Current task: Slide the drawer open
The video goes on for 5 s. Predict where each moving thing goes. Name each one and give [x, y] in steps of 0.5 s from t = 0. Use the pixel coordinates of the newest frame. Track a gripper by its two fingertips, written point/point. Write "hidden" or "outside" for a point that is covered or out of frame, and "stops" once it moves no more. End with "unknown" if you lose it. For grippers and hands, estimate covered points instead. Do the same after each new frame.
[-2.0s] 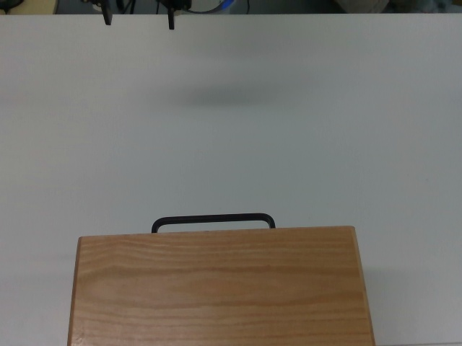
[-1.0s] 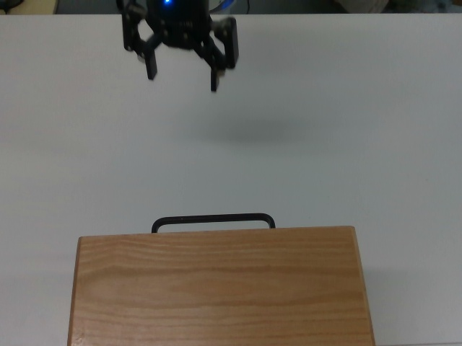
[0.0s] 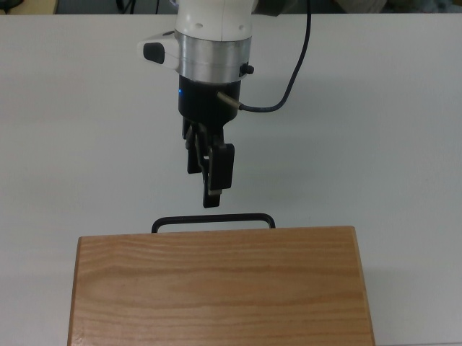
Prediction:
wooden drawer with black handle: [220, 317] [220, 317] [220, 316] [220, 305] [218, 268] [217, 218] [215, 181] [214, 162] [213, 156] stops
gripper: [195, 173]/[210, 205] [198, 198]/[209, 223] [201, 222]/[208, 236] [205, 221]/[208, 228] [205, 184]/[208, 191] [203, 139]/[207, 146] [202, 100]/[206, 106] [202, 79]/[207, 85] [201, 66]/[210, 77] [189, 36]/[220, 59] [170, 24]/[224, 33]

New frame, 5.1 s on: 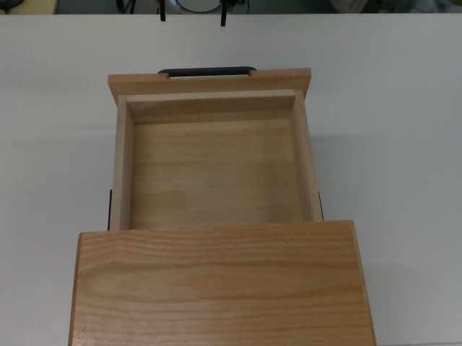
gripper: [167, 18]/[221, 23] outside outside outside outside outside outside outside outside outside outside

